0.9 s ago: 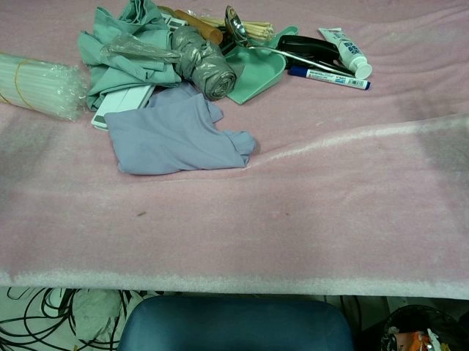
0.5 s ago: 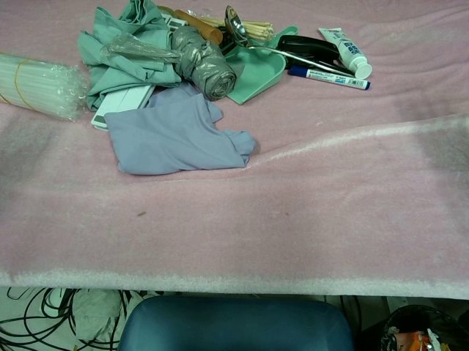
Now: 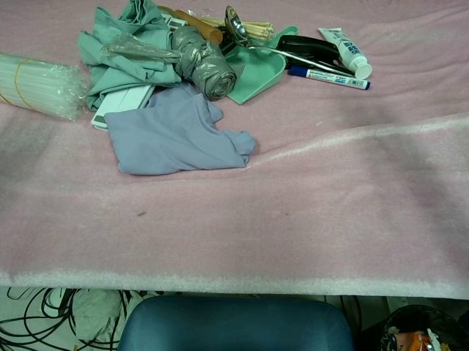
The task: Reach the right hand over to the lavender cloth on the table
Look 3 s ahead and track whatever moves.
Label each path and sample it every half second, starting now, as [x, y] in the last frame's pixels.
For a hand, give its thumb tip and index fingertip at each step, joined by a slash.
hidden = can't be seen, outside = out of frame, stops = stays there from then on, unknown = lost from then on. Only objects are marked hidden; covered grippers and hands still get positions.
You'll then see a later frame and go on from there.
lavender cloth: [177, 134] [177, 134] [177, 134] [172, 135] [165, 135] [237, 67] [404, 62]
right robot hand: outside [232, 144]/[182, 22] [183, 160]/[152, 75] [157, 157]/[148, 120] [140, 144]/[135, 119] [224, 38]/[248, 18] [415, 14]/[449, 0]

